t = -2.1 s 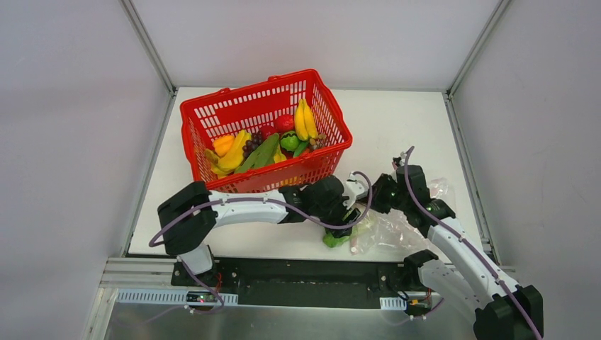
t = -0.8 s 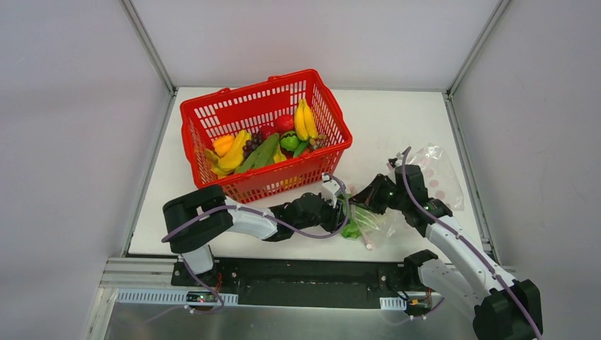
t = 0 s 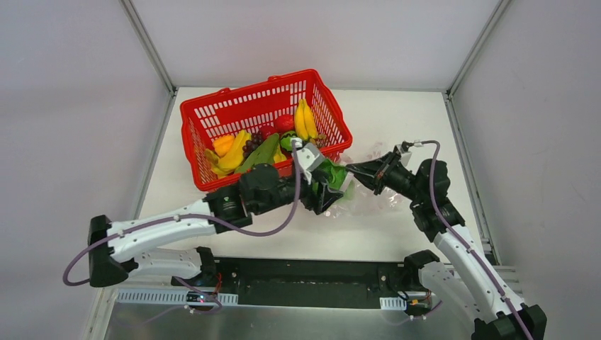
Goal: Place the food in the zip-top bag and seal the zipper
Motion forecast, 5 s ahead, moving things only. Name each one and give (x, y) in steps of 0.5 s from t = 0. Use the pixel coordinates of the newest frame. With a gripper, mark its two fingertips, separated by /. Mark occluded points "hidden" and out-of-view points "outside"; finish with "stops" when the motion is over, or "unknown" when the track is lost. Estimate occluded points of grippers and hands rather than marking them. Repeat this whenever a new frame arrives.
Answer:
clear zip-top bag: (372, 183) (382, 169) (379, 172) (381, 171) (387, 166) (390, 162) (393, 164) (375, 168) (357, 178) (364, 191) (364, 193)
green lettuce with pale stalks: (337, 180) (340, 181) (337, 180) (340, 180) (342, 179) (345, 179) (346, 179) (349, 174) (356, 178) (363, 201) (364, 204)
robot's left gripper: (331, 175)/(344, 192) (294, 190)/(306, 206) (303, 202)/(317, 211) (314, 186)/(329, 192) (321, 184)/(334, 188) (330, 178)/(339, 181) (344, 176)/(344, 176) (328, 170)/(328, 170) (334, 178)/(334, 178) (339, 177)/(339, 177) (347, 183)/(347, 183)
robot's right gripper: (346, 166)/(346, 166) (355, 154)/(355, 154) (355, 153)/(355, 153) (357, 153)/(357, 153) (359, 151)/(359, 151) (360, 152)/(360, 152) (363, 151)/(363, 151) (360, 155)/(359, 156) (382, 160)/(382, 160) (404, 160)/(404, 160) (391, 156)/(399, 159)

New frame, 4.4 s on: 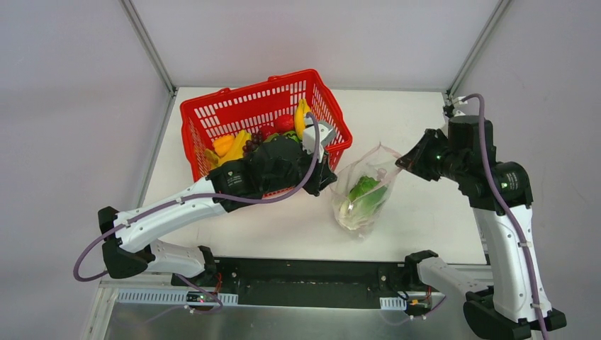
clear zip-top bag: (363, 191) (364, 193) (365, 194) (365, 194) (363, 193) (356, 189) (348, 188) (345, 189) stops
green lettuce with pale stalks: (362, 200) (364, 204) (365, 208) (365, 208) (364, 208) (359, 207) (351, 205) stops
robot's left gripper: (338, 177)/(338, 177) (347, 182)/(347, 182) (349, 181)/(349, 181) (351, 179)/(351, 179) (347, 176)/(347, 176) (327, 164)/(327, 164) (309, 157)/(328, 167) (261, 131)/(292, 142) (225, 146)/(254, 144) (219, 163)/(246, 159) (229, 165)/(244, 162)
robot's right gripper: (400, 161)/(400, 161) (395, 157)/(398, 159) (379, 151)/(398, 159) (356, 168)/(370, 170) (373, 164)/(378, 165) (367, 167)/(367, 167) (362, 169)/(362, 169) (356, 167)/(356, 167) (352, 168)/(352, 168) stops

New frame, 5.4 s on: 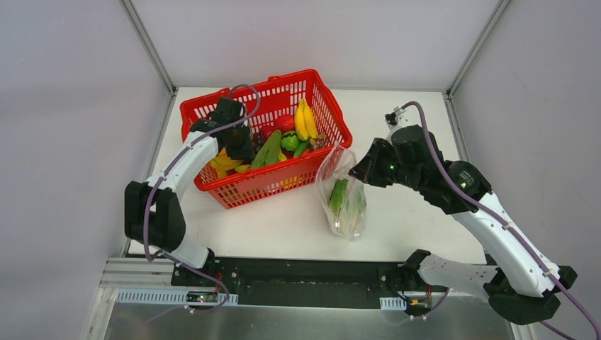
long green leafy vegetable: (268, 152) (268, 152) (269, 151) (271, 151) (272, 150) (272, 150) (272, 151) (272, 151) (270, 152) (262, 146) (260, 142)
robot's left gripper: (250, 157)/(255, 156) (242, 142)/(266, 139) (257, 142)/(259, 142) (252, 142)/(267, 140) (261, 149)/(264, 149) (260, 143)/(260, 143) (248, 143)/(272, 141) (265, 149)/(271, 148) (265, 144)/(265, 144) (256, 131)/(256, 131) (249, 123)/(249, 123)

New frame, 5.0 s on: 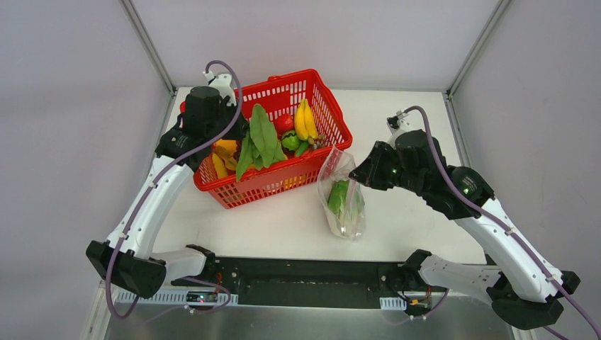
long green leafy vegetable: (260, 142) (269, 143) (288, 140) (287, 141) (284, 140) (280, 137) (275, 151) (285, 155) (310, 154) (318, 150) (321, 143)
robot's left gripper: (250, 123)/(250, 123) (260, 127)/(261, 127) (261, 144)/(281, 144) (278, 126)/(299, 129) (282, 148)/(293, 151) (279, 136)/(281, 137) (275, 143)/(277, 144) (294, 153)/(295, 155) (315, 151)/(317, 151) (319, 141)/(322, 140) (323, 135)/(325, 134)

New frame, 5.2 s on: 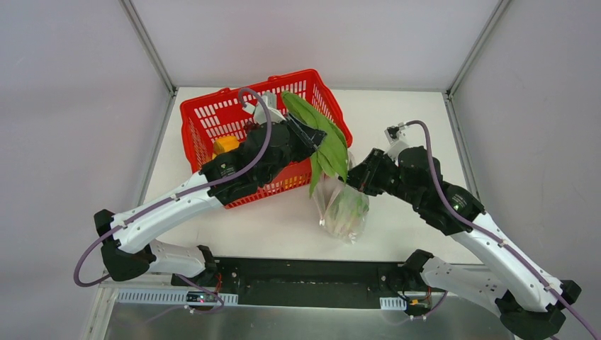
clear zip-top bag: (342, 199) (341, 200) (341, 201) (342, 202) (344, 203) (341, 205) (336, 209) (332, 209) (329, 209) (331, 207) (336, 203)
long green leafy vegetable: (322, 140) (322, 143) (324, 148) (326, 152) (329, 157) (329, 163) (329, 170) (326, 173) (322, 174) stops
robot's left gripper: (323, 133)/(325, 132) (318, 126)/(320, 125) (318, 139)/(320, 138) (323, 147)/(326, 147) (331, 156)/(333, 157) (325, 161)/(327, 162) (323, 165)/(325, 166) (321, 169)/(323, 170) (318, 171)/(320, 173) (309, 170)/(311, 172) (312, 166)/(314, 168)
robot's right gripper: (340, 176)/(340, 176) (338, 176)/(338, 176) (338, 175)/(339, 175) (350, 169)/(351, 169) (356, 163)/(357, 164) (358, 163)/(359, 163) (352, 162)/(358, 165) (341, 172)/(349, 176) (327, 183)/(329, 184) (328, 180)/(328, 180) (348, 172)/(348, 172)

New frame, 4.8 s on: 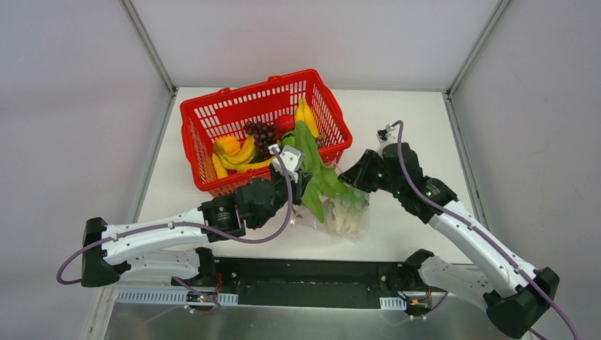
clear zip-top bag: (333, 205) (341, 201) (352, 199) (356, 195) (357, 192) (350, 192) (348, 193) (348, 193) (338, 188) stops
green lettuce with pale stalks: (348, 209) (354, 209) (362, 207) (364, 203) (365, 200) (361, 202) (362, 202) (360, 203) (345, 197) stops
long green leafy vegetable: (315, 175) (324, 170) (340, 175) (344, 175) (346, 178) (342, 192) stops
robot's left gripper: (307, 169)/(310, 170) (316, 166)/(318, 168) (335, 173)/(337, 175) (347, 157)/(350, 159) (349, 178)/(351, 180) (323, 164)/(344, 186) (327, 158)/(346, 178) (331, 175)/(332, 177) (341, 168)/(341, 168) (343, 165)/(343, 165) (344, 161)/(344, 161)
robot's right gripper: (340, 176)/(340, 176) (354, 173)/(354, 173) (358, 168)/(358, 168) (358, 160)/(358, 160) (363, 155)/(363, 155) (363, 155)/(363, 155) (362, 156)/(362, 156) (363, 160)/(363, 160) (357, 159)/(369, 165) (362, 174)/(367, 176) (366, 170)/(366, 170)

